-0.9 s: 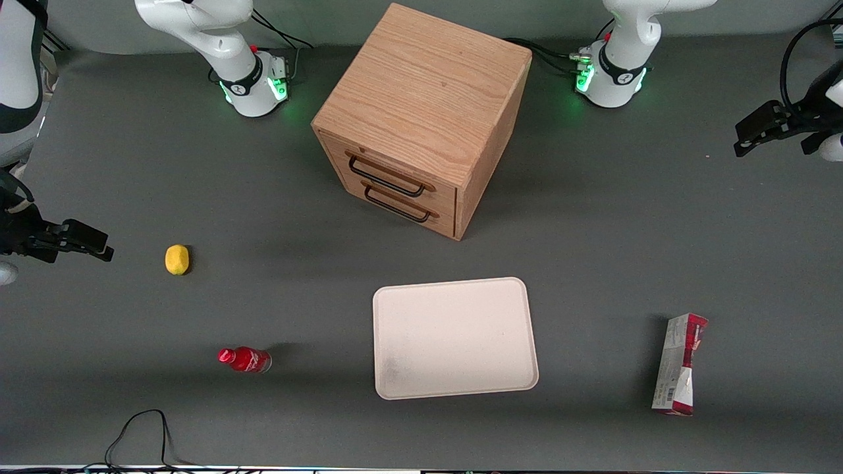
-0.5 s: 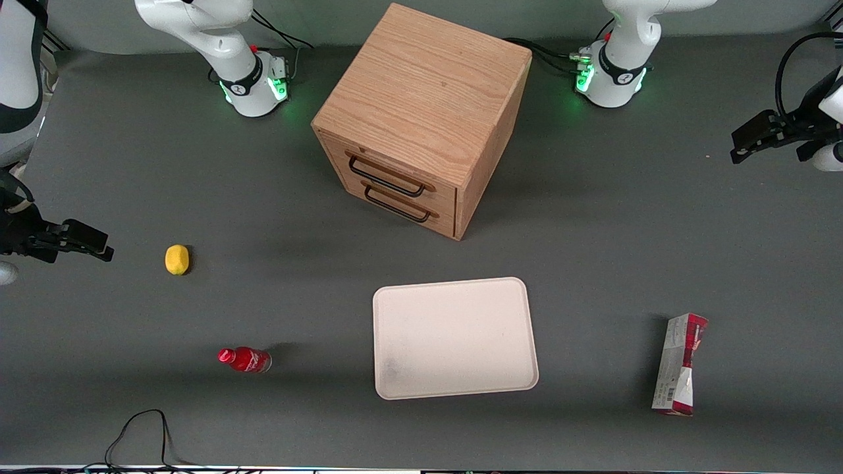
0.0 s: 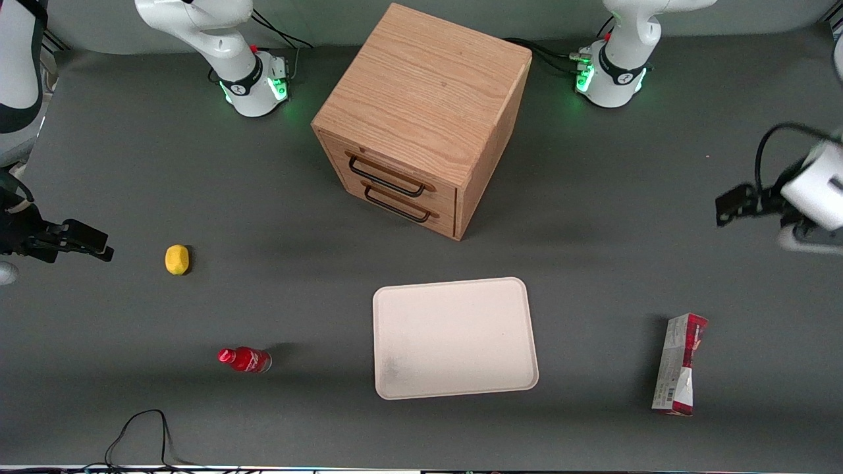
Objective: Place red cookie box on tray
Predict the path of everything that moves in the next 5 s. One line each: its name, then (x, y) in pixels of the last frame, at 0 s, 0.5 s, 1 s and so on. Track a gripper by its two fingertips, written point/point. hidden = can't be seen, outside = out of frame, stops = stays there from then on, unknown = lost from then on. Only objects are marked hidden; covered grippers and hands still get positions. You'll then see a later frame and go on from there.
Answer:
red and white cookie box: (680, 365) (680, 365) (680, 365) (676, 363) (685, 354) (643, 328) (549, 310) (525, 320) (510, 327) stops
gripper: (720, 220)/(779, 224) (697, 308)/(749, 325) (669, 346)/(711, 364) (669, 359)/(683, 365) (687, 364)/(689, 365) (663, 314)/(664, 314) (531, 309)/(533, 309) (506, 323)/(508, 323) (500, 328)/(513, 328) (530, 328)/(574, 325) (653, 249)/(704, 242)

